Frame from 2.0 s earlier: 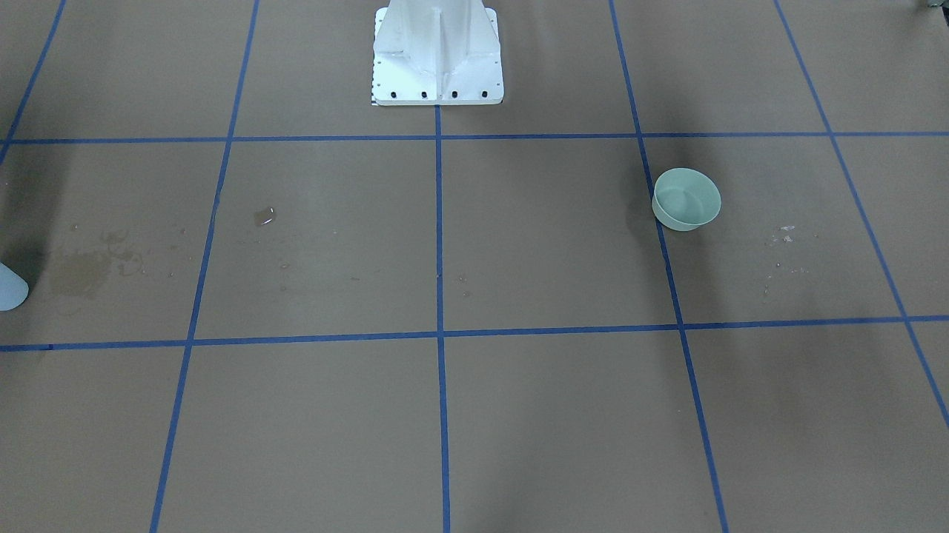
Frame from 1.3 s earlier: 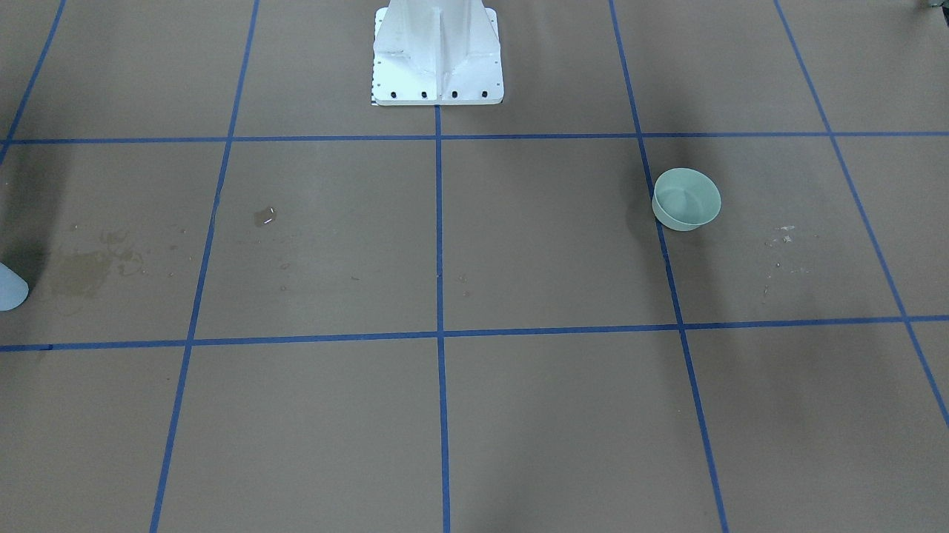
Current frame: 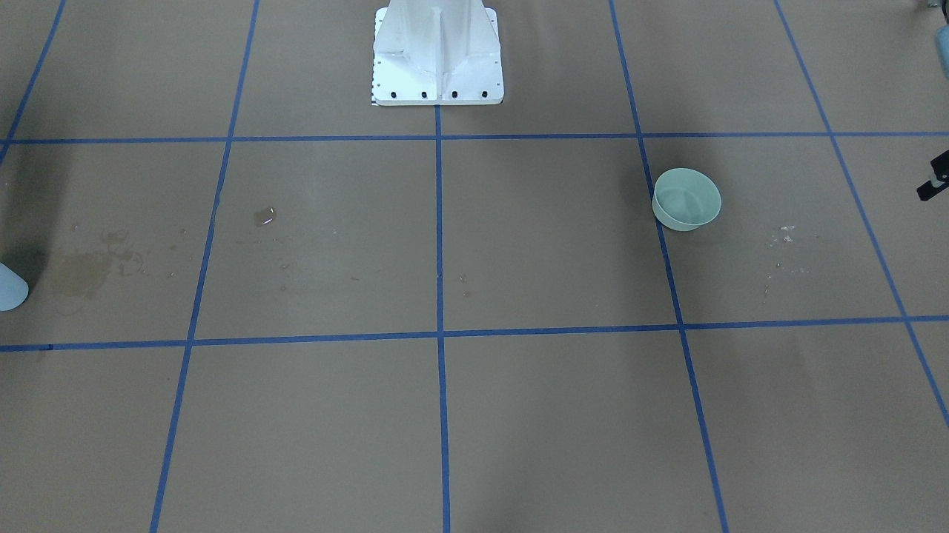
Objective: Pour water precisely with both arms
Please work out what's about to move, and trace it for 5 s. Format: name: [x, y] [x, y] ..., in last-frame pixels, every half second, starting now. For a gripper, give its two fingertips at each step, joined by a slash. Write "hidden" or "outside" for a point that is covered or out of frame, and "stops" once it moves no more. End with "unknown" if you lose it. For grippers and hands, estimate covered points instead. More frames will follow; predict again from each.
mint green bowl: [687, 200] [687, 200] [687, 200] [687, 200] [687, 200] [684, 200] [659, 193] [604, 177] [542, 172] [449, 222] [433, 251]
robot's left gripper: outside/[920, 198] [851, 210]/[806, 204] [756, 189]/[714, 187] [746, 189]/[704, 188] [739, 193]/[697, 193] [727, 198]/[689, 197] [699, 196]/[696, 196] [674, 167]/[673, 167] [563, 163]/[561, 163] [469, 207]/[467, 207] [466, 248]/[464, 249]

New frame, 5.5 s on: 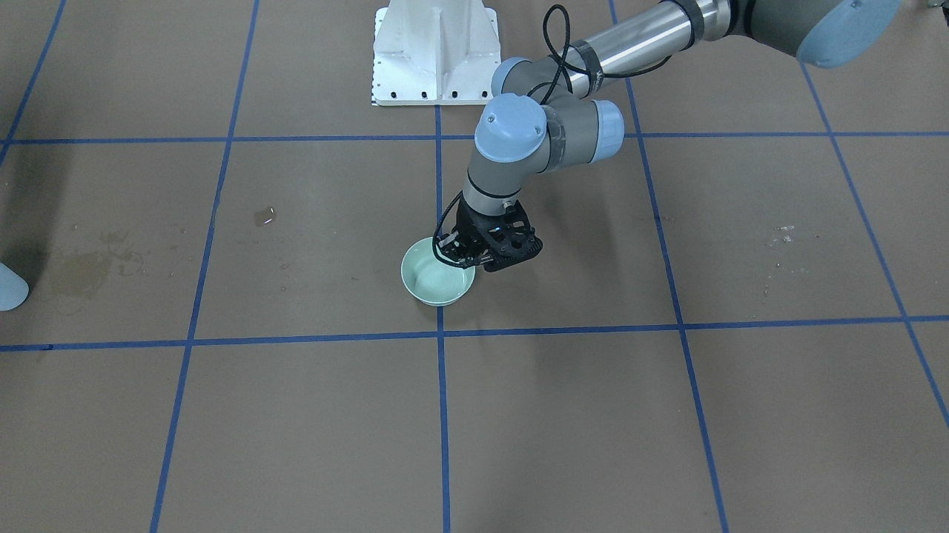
robot's left gripper: [469, 261]/[465, 262] [482, 252]/[444, 262] [539, 219]/[487, 234] [592, 199]/[541, 215] [601, 200]/[552, 217] stops
robot's right gripper: outside outside outside outside outside [10, 216]/outside [21, 229]/outside [17, 251]/outside [24, 269]/outside [26, 276]/outside [29, 284]/outside

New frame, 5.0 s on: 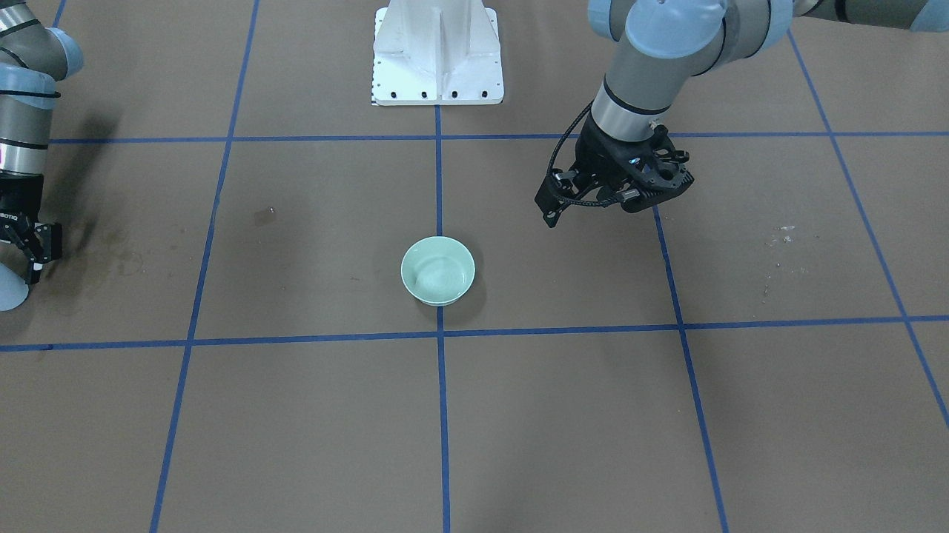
light blue cup: [2, 284] [2, 284] [1, 288] [1, 292] [0, 295] [3, 307] [7, 321] [41, 324] [145, 302] [249, 280] [319, 252]
robot's left gripper: [600, 204]/[551, 221] [598, 204]/[549, 221] [597, 203]/[548, 221] [596, 203]/[547, 220] [596, 203]/[547, 220] [596, 204]/[547, 221] [599, 204]/[549, 221] [613, 205]/[561, 218] [657, 215]/[602, 224] [667, 217]/[612, 227] [670, 222]/[615, 233]
robot's right gripper: [29, 284]/outside [32, 287]/outside [18, 290]/outside [10, 292]/outside [2, 303]/outside outside outside [75, 315]/[15, 344] [209, 285]/[167, 319] [280, 273]/[239, 304] [358, 239]/[319, 264]

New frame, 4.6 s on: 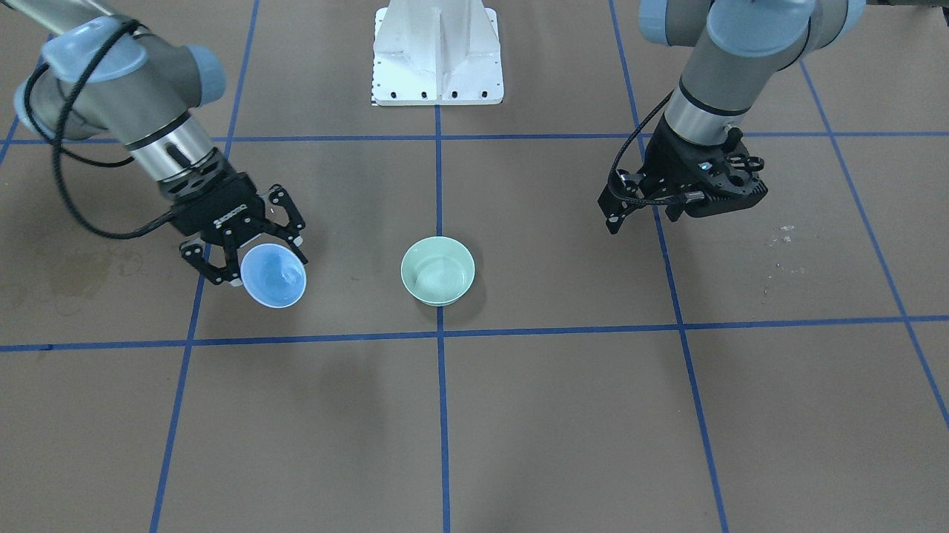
light blue cup: [273, 275] [332, 245] [389, 217] [406, 228] [419, 241] [422, 246] [417, 242] [413, 240] [412, 238] [411, 237] [334, 252]
robot's left gripper: [667, 218]/[612, 228] [670, 223]/[616, 234] [675, 229]/[621, 241] [691, 240]/[636, 249] [717, 244]/[661, 251] [729, 246]/[672, 251] [734, 248]/[677, 254] stops
robot's right gripper: [302, 265]/[260, 294] [371, 233]/[334, 257] [399, 210]/[369, 237] [417, 211]/[388, 238] [420, 221]/[389, 248] [428, 223]/[397, 250] [415, 220]/[386, 247] [410, 210]/[382, 238] [407, 208]/[380, 236] [413, 212]/[387, 243] [399, 214]/[371, 246]

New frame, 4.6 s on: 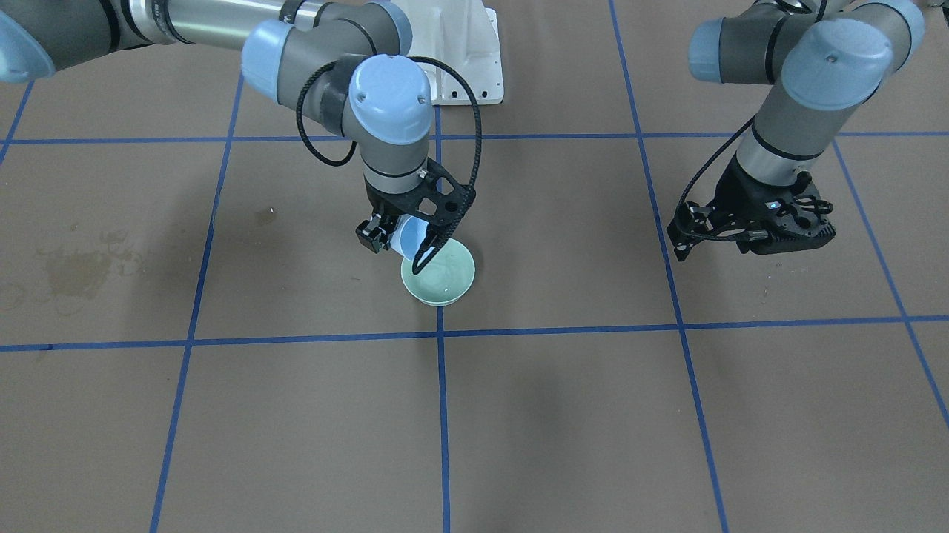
light blue cup: [411, 237] [312, 256] [213, 276] [126, 286] [85, 257] [84, 234] [118, 219] [153, 203] stops
robot's right gripper: [411, 213]/[385, 244] [389, 220]/[360, 251] [276, 263]/[226, 285] [158, 298]/[98, 297] [73, 277]/[24, 259] [132, 250]/[92, 234] [160, 232]/[123, 219] [177, 219]/[141, 209] [175, 214]/[138, 205] [183, 210]/[134, 198] [195, 201]/[146, 191]

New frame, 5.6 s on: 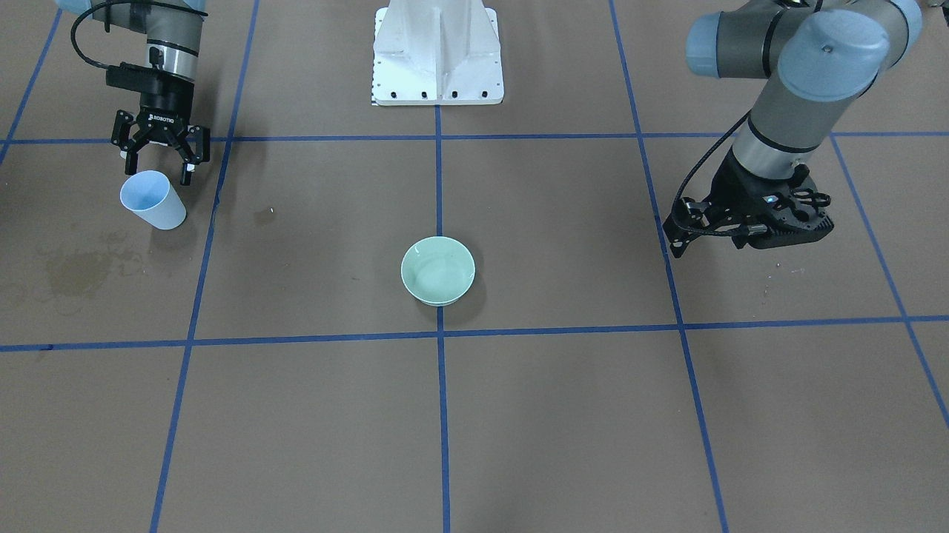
robot's left gripper: [733, 245]/[676, 252] [732, 244]/[675, 251] [731, 243]/[674, 250] [726, 241]/[670, 248] [717, 240]/[660, 247] [626, 227]/[570, 231] [518, 232]/[465, 238] [502, 254]/[453, 261] [499, 257]/[453, 264] [480, 266]/[466, 268] [473, 269]/[472, 269]
robot's right gripper: [183, 186]/[132, 176] [176, 160]/[123, 147] [157, 110]/[97, 88] [157, 102]/[91, 76] [167, 136]/[93, 109] [136, 208]/[48, 189] outside outside outside outside outside

